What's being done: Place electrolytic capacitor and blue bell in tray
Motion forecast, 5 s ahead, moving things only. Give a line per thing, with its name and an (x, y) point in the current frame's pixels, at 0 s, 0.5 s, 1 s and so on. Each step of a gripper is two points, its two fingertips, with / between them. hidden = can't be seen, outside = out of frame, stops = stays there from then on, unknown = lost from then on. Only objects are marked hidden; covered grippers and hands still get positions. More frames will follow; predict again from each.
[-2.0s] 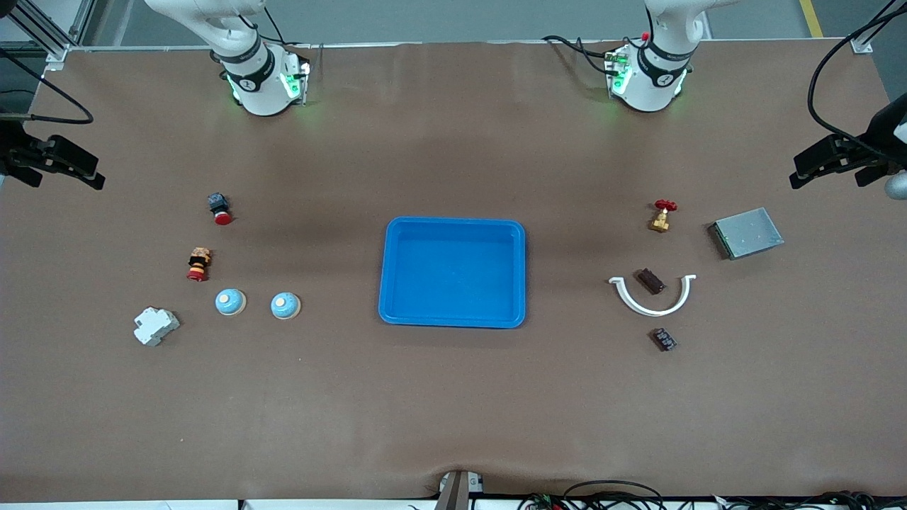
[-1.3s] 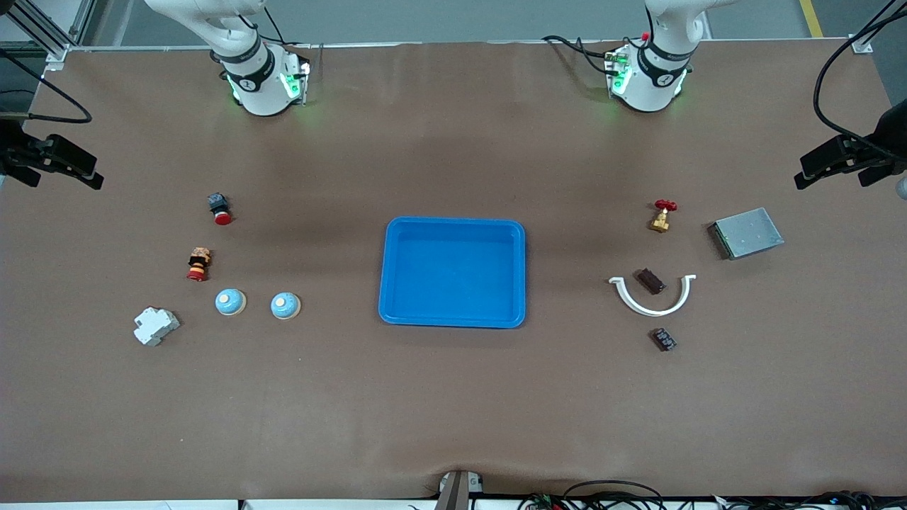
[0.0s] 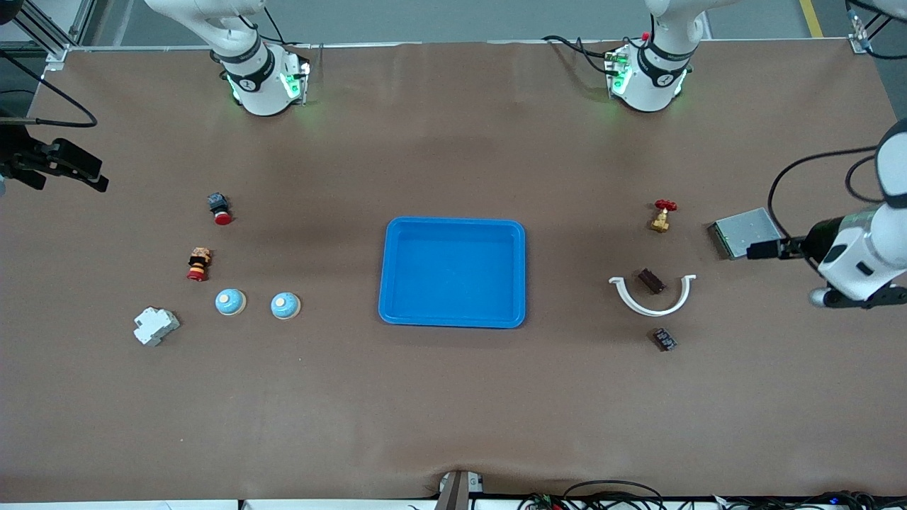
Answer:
dark brown cylindrical capacitor: (651, 281) (651, 281) (651, 281) (651, 281) (651, 281) (651, 281) (651, 281) (651, 281) (645, 281) (629, 281) (614, 281)
robot's left gripper: (750, 253)/(796, 250) (709, 289)/(748, 284) (655, 295)/(689, 281) (636, 289)/(666, 270) (634, 287)/(663, 269) (635, 286)/(662, 269) (637, 285)/(660, 270) (639, 282)/(656, 271) (643, 280)/(652, 274) (650, 285)/(660, 279) (608, 280)/(618, 272)
robot's right gripper: (48, 186)/(105, 187) (82, 185)/(137, 189) (147, 211)/(199, 215) (200, 255)/(247, 259) (224, 286)/(267, 290) (250, 304)/(291, 301) (253, 312)/(291, 300) (255, 318)/(291, 301) (256, 318)/(290, 299) (264, 314)/(296, 295) (267, 309)/(300, 291)

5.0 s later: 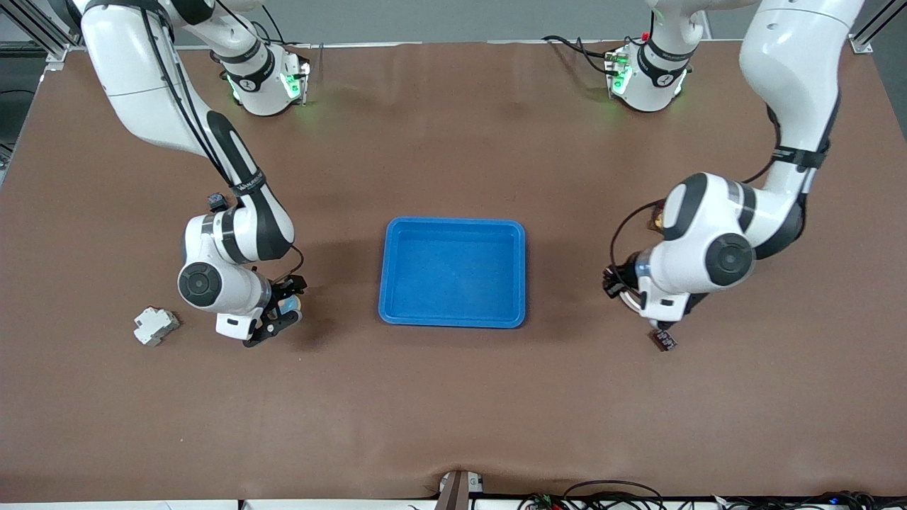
blue bell: (288, 305) (288, 305) (289, 304) (290, 303) (308, 287) (365, 264) (397, 257) (412, 256) stops
dark brown cylindrical capacitor: (614, 281) (569, 268) (529, 257) (506, 262) (493, 261) (494, 259) stops
robot's left gripper: (607, 279)/(616, 271) (564, 264)/(573, 255) (526, 251)/(535, 242) (503, 256)/(512, 248) (490, 255)/(499, 247) (486, 261)/(506, 243) (506, 271)/(533, 245) (592, 315)/(614, 282) (658, 336)/(682, 306) (659, 350)/(681, 327) (654, 352)/(671, 335)
robot's right gripper: (267, 309)/(300, 291) (269, 311)/(301, 292) (276, 309)/(299, 296) (276, 306)/(299, 293) (295, 285)/(321, 278) (352, 256)/(380, 257) (389, 245)/(416, 249) (401, 248)/(427, 253) stops

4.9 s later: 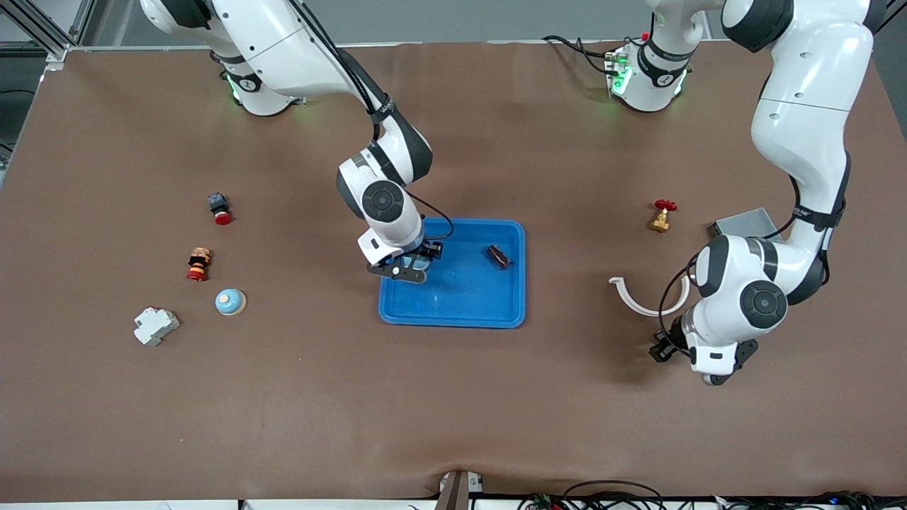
black electrolytic capacitor: (662, 341) (658, 342) (653, 344) (635, 342) (562, 319) (505, 301) (503, 298) stops
robot's left gripper: (654, 352)/(672, 335) (655, 348)/(665, 338) (658, 352)/(668, 343) (631, 348)/(641, 339) (552, 321)/(561, 309) (500, 301)/(507, 289) (500, 301)/(507, 287) (504, 320)/(522, 289) (573, 313)/(595, 273) (660, 293)/(693, 254) (688, 271)/(725, 235)
robot's right gripper: (406, 251)/(431, 256) (407, 251)/(433, 255) (408, 246)/(443, 251) (382, 230)/(421, 235) (303, 235)/(347, 231) (230, 242)/(273, 230) (210, 259)/(250, 242) (203, 284)/(240, 265) (210, 297)/(245, 278) (204, 310)/(237, 287) (212, 306)/(243, 283)

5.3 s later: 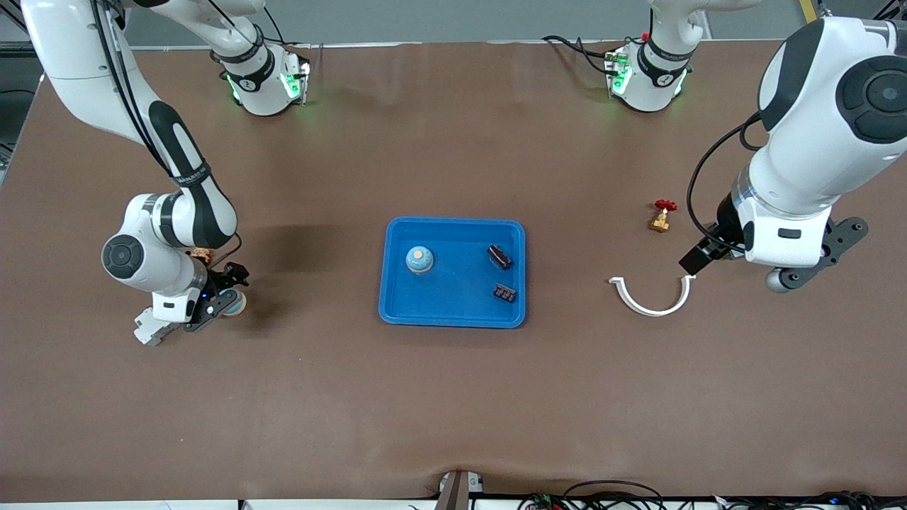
blue bell: (231, 302) (232, 302) (232, 302) (232, 302) (234, 301) (234, 300) (252, 299) (295, 291) (339, 282) (371, 279) (395, 280)
robot's left gripper: (691, 267)/(733, 234) (731, 247)/(779, 220) (766, 236)/(820, 216) (771, 211)/(827, 204) (773, 197)/(833, 195) (772, 194)/(832, 193) (762, 190)/(821, 190) stops
robot's right gripper: (214, 307)/(244, 284) (214, 312)/(245, 289) (216, 312)/(244, 290) (221, 310)/(242, 294) (222, 308)/(242, 292) (222, 306)/(242, 290) (239, 302)/(263, 289) (278, 292)/(303, 284) (327, 279)/(353, 275) (367, 273)/(393, 273) (383, 276)/(409, 277)

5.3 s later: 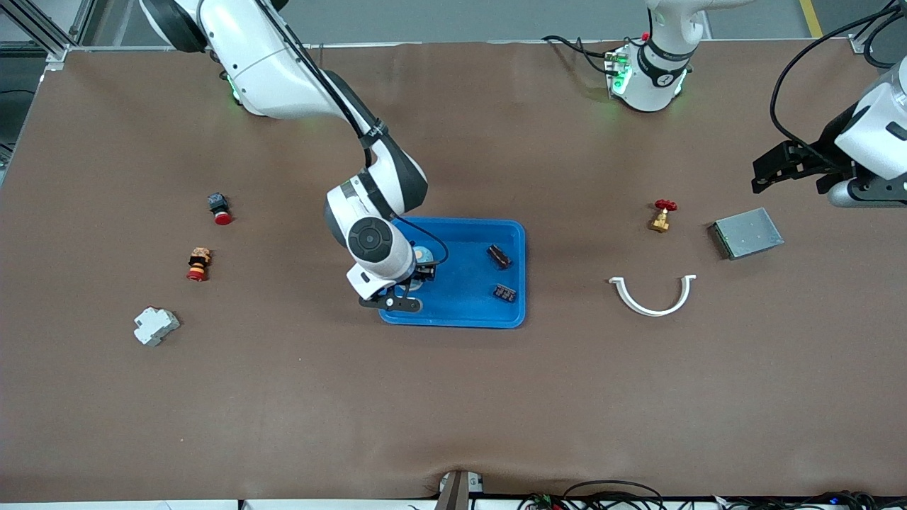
robot's right gripper: (398, 274)/(423, 276) (403, 279)/(428, 282) (406, 280)/(431, 282) (406, 280)/(431, 282) (406, 280)/(431, 283) (399, 280)/(435, 283) (393, 274)/(429, 277) (390, 273)/(427, 275) (369, 262)/(409, 263) (329, 232)/(374, 233) (256, 204)/(304, 201)

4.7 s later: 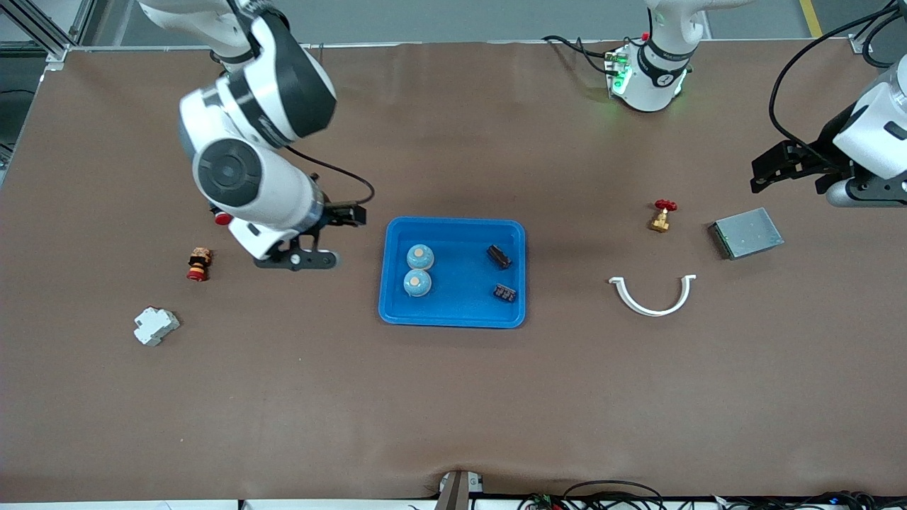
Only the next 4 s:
robot's left gripper: (754, 189)/(814, 189) (759, 191)/(820, 191) (772, 196)/(833, 195) (770, 189)/(831, 188) (771, 185)/(832, 184) (779, 188)/(840, 186) stops
robot's right gripper: (309, 221)/(356, 221) (222, 196)/(272, 193) (168, 190)/(221, 191) (82, 199)/(136, 203) (55, 219)/(110, 223) (45, 211)/(101, 213) stops

